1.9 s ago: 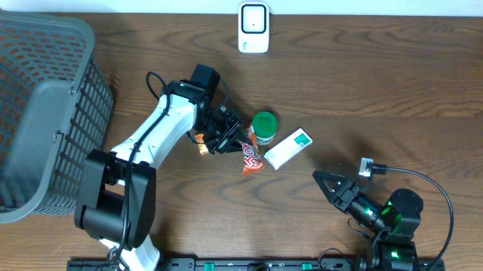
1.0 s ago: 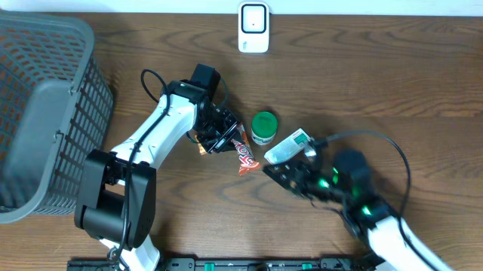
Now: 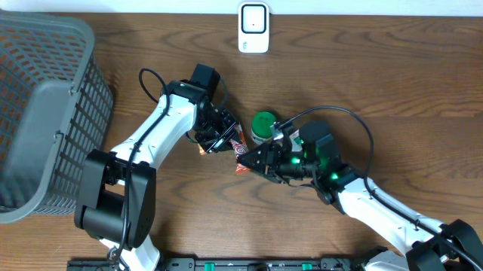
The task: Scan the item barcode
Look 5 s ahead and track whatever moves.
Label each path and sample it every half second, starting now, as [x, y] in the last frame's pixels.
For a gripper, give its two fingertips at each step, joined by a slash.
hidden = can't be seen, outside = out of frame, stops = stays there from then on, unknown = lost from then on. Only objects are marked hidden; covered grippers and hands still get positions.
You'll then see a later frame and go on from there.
red candy bar: [239, 150] [240, 151] [239, 161] [239, 161] [239, 161] [239, 161] [239, 161] [239, 161] [239, 161] [239, 162] [249, 169]
white jar with green lid: [264, 128] [264, 128] [264, 128] [264, 128] [264, 128] [264, 128] [264, 128] [270, 122] [271, 119] hidden hidden
robot's left gripper: [235, 147]/[239, 144] [234, 147]/[238, 143] [233, 149]/[240, 142] [218, 149]/[233, 138] [176, 123]/[205, 111] [130, 127]/[159, 111] [126, 129]/[155, 113] [127, 141]/[156, 125] stops
robot's right gripper: [238, 161]/[246, 167] [242, 172]/[242, 172] [242, 171]/[242, 171] [244, 177]/[266, 183] [240, 170]/[270, 171] [229, 171]/[262, 166] [219, 155]/[250, 149] [229, 142]/[255, 141] [227, 141]/[254, 141] [225, 136]/[242, 135] [237, 145]/[237, 145]

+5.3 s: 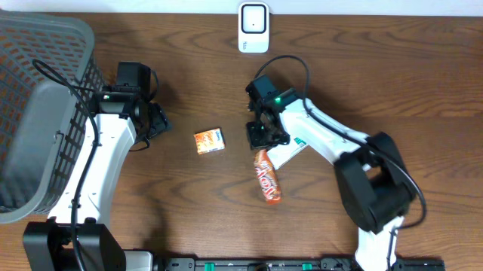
red candy bar: [266, 172] [278, 160] [281, 140] [280, 145] [280, 146] [280, 145] [277, 142] [277, 142] [271, 143] [253, 147] [253, 146]
robot's right gripper: [259, 144]/[259, 144] [274, 127]/[274, 127] [272, 105]/[272, 105] [261, 121]/[265, 119] [253, 136]/[272, 124] [251, 137]/[268, 129] [288, 132]/[288, 132] [290, 137]/[290, 137] [281, 147]/[281, 147] [254, 149]/[262, 147] [241, 142]/[270, 138]

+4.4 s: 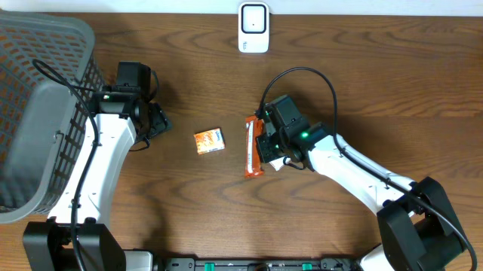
red candy bar: [254, 147] [253, 147] [252, 146] [250, 148] [250, 154] [267, 158] [275, 147] [281, 110] [277, 42] hidden hidden
robot's right gripper: [260, 146]/[260, 146] [242, 146]/[271, 142] [239, 143]/[267, 141] [238, 136]/[255, 135] [247, 143]/[247, 143] [267, 148]/[267, 148] [278, 135]/[278, 135] [289, 98]/[289, 98] [285, 44]/[285, 44] outside [239, 6]/[239, 6]

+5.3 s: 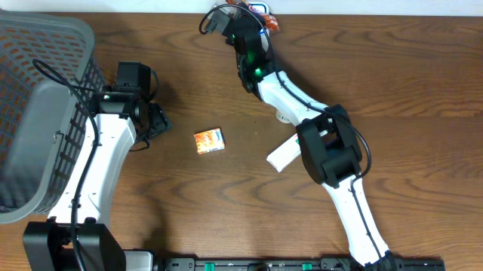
red candy bar: [254, 14] hidden [415, 92] [461, 141] [461, 160] stops
robot's right gripper: [244, 7]/[244, 7] [306, 16]/[306, 16] [440, 61]/[440, 61] [476, 126]/[476, 126] [464, 108]/outside [345, 72]/[380, 88] [287, 89]/[316, 110] [277, 83]/[305, 106] [274, 99]/[301, 118] [277, 107]/[296, 120] [275, 108]/[296, 113]

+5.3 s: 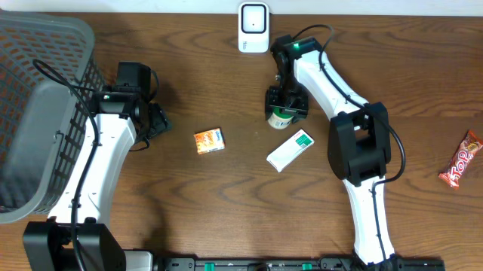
white jar with green lid: [282, 113] [269, 112] [262, 106] [262, 91] [258, 89] [255, 87] hidden hidden hidden hidden hidden
robot's right gripper: [269, 118]/[290, 122] [257, 116]/[278, 123] [244, 110]/[262, 121] [248, 86]/[267, 89] [254, 88]/[276, 90] [238, 62]/[264, 58] [238, 16]/[262, 12] [242, 10]/[264, 7] [248, 10]/[270, 7] [275, 62]/[293, 53] [322, 88]/[344, 83]

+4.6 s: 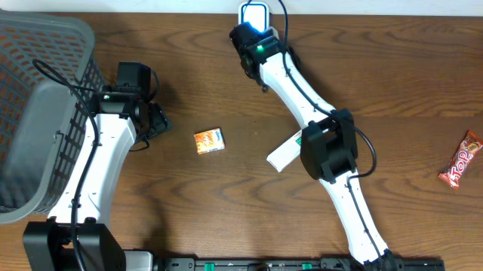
white jar with green lid: hidden [373, 89] [417, 100] [455, 114] [458, 119] stops
robot's right gripper: [282, 71]/[300, 62] [336, 91]/[359, 88] [420, 100]/[442, 111] [455, 105]/[473, 125] [441, 114]/[465, 140] [478, 73]/outside [358, 76]/[390, 103] [285, 126]/[315, 145] [279, 141]/[305, 162] [289, 142]/[304, 154] [292, 146]/[300, 152]

